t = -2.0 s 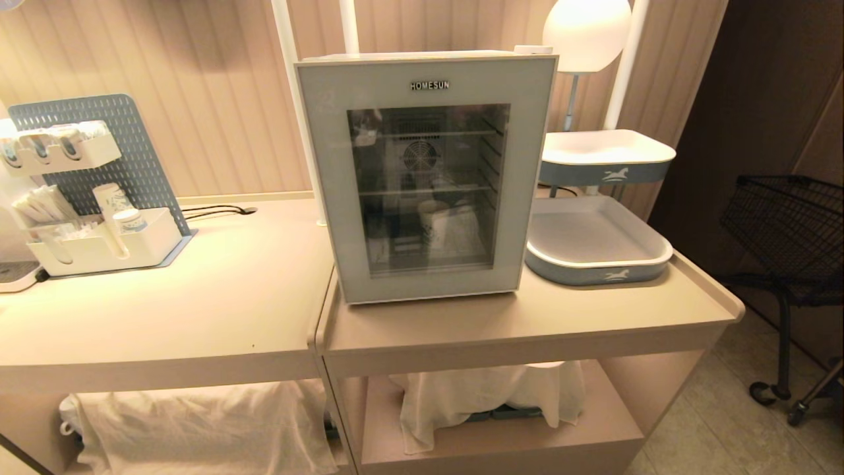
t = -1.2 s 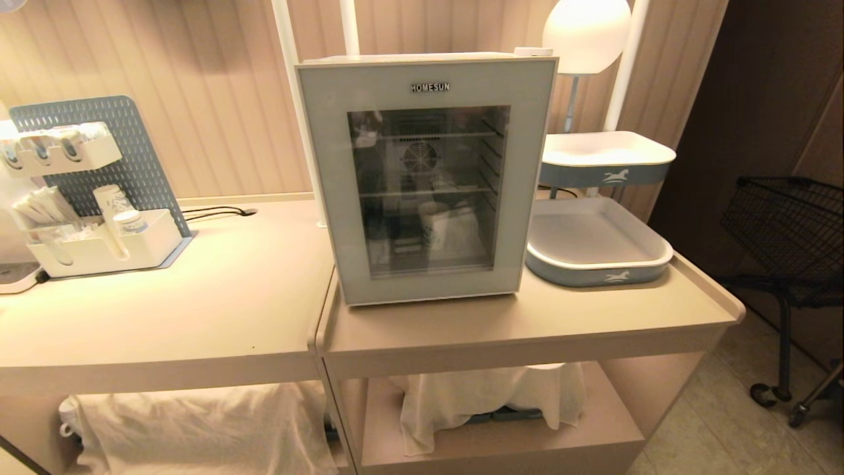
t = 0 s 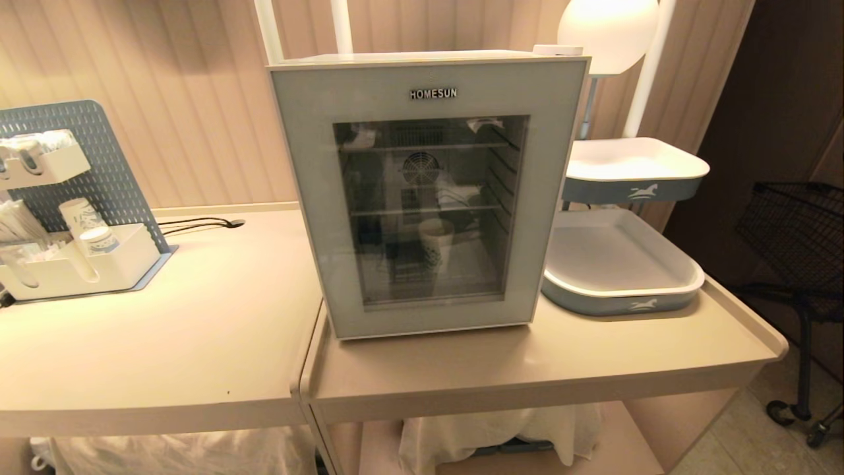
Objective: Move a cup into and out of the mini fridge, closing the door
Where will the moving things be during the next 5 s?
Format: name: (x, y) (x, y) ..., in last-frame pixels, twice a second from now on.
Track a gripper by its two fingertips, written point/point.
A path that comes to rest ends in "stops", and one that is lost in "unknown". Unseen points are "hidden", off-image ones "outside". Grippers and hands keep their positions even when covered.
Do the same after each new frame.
mini fridge glass door: (431, 207) (431, 207) (431, 207) (431, 207) (431, 207) (431, 207) (432, 209) (438, 222) (583, 247) (704, 250) (700, 227)
robot's left gripper: outside outside (194, 241)/(203, 244) (268, 257)/(261, 278) (292, 249)/(290, 275) (316, 245)/(325, 273) (321, 250)/(330, 276) (321, 260)/(319, 300) (429, 352)/outside (348, 281)/(379, 338) (182, 297)/(224, 322)

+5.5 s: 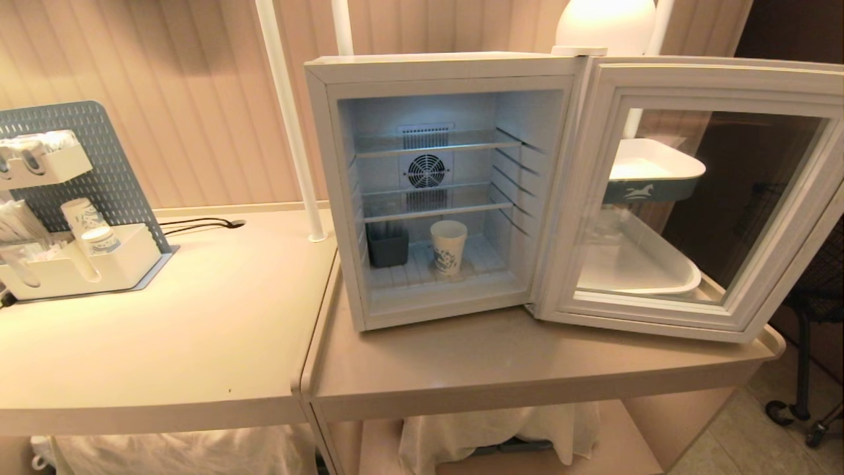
mini fridge glass door: (696, 205) (696, 205) (696, 205) (696, 205) (701, 198) (712, 181) (733, 175) (747, 165) (758, 155) (785, 154) (810, 156)
small white yogurt cup: hidden hidden hidden hidden hidden (28, 294) (53, 293) (110, 275) (166, 255) (206, 252) (244, 250)

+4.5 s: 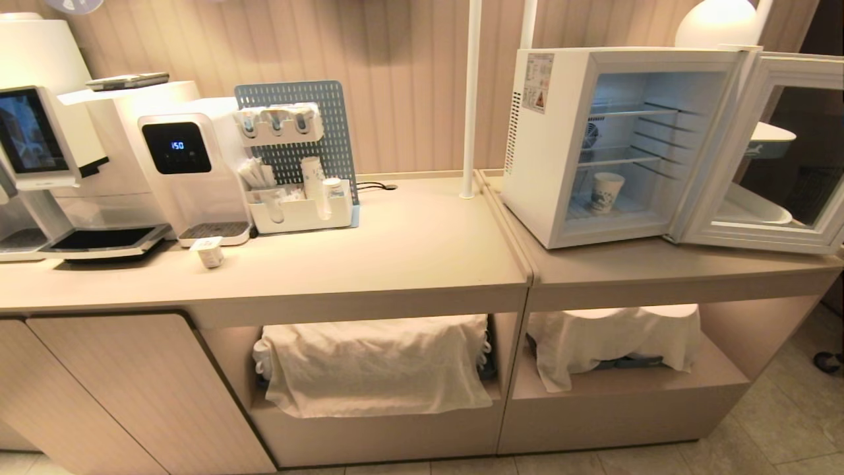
mini fridge glass door: (787, 154) (812, 156) (829, 164) (831, 206) hidden hidden hidden hidden hidden hidden hidden
small white yogurt cup: (208, 252) (247, 250) (286, 248) (326, 247) (365, 246) (405, 245) (444, 243) (483, 242) (501, 248) (511, 271) (521, 293)

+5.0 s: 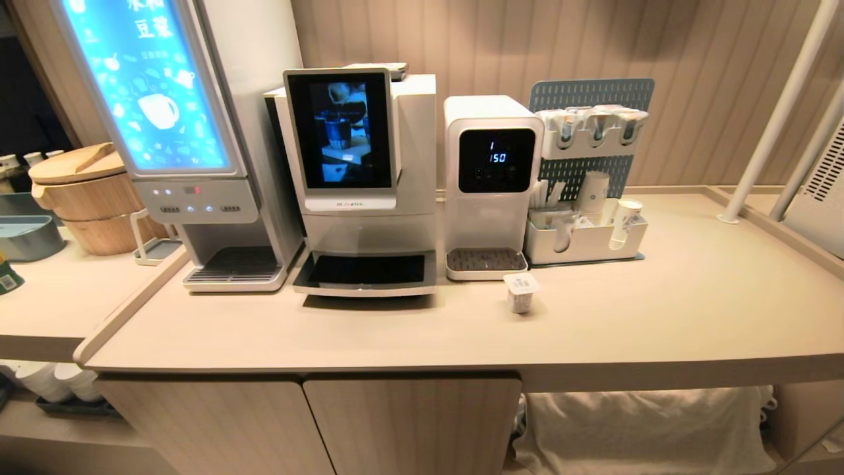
small white yogurt cup: (521, 293) (521, 293) (521, 293) (521, 293) (521, 293) (521, 293) (521, 293) (521, 293) (523, 292) (526, 292) (559, 270)
robot's right gripper: outside outside (700, 201)/(700, 202) (627, 292)/(627, 291) (586, 304)/(587, 303) (548, 332)/(564, 316) (531, 308)/(559, 291) (510, 304)/(544, 285) (498, 295)/(536, 276) (507, 291)/(528, 280) (514, 288)/(528, 282)

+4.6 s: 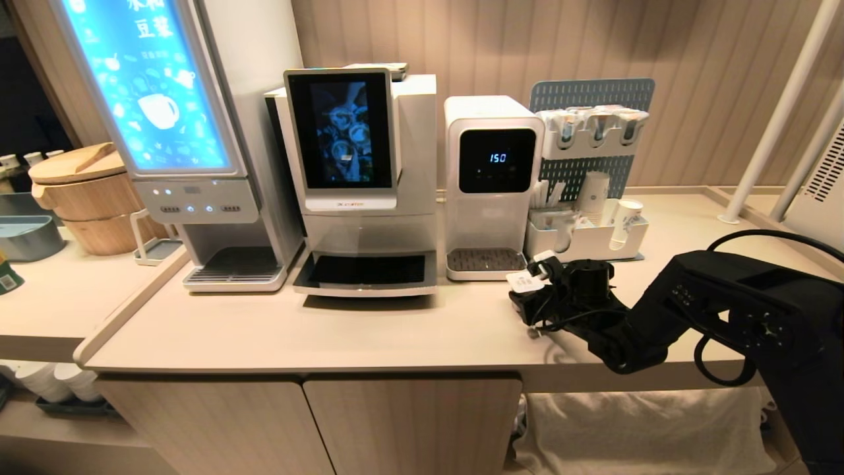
small white yogurt cup: (526, 292) (567, 265) (608, 239) hidden hidden hidden hidden hidden hidden hidden hidden
robot's right gripper: (508, 290)/(527, 281) (518, 284)/(532, 277) (584, 237)/(605, 230) (554, 30)/outside outside outside outside stops

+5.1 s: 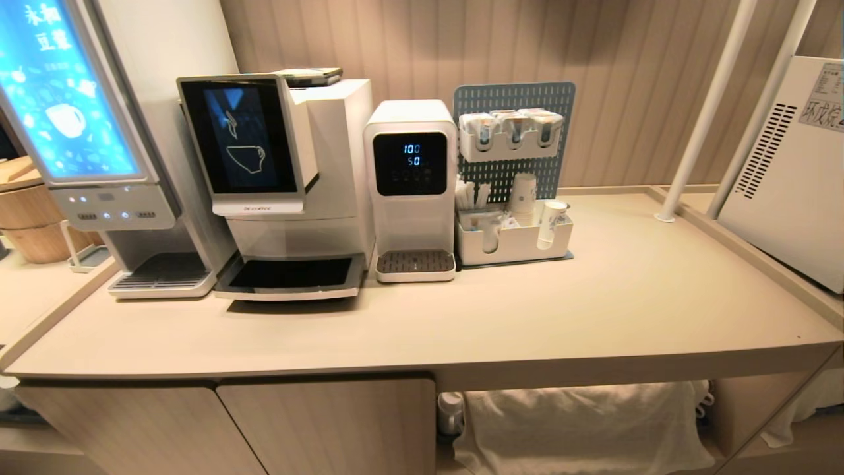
mini fridge glass door: hidden hidden hidden hidden (827, 253) (820, 225) (813, 193) (793, 184) (768, 182) (759, 182) (770, 187)

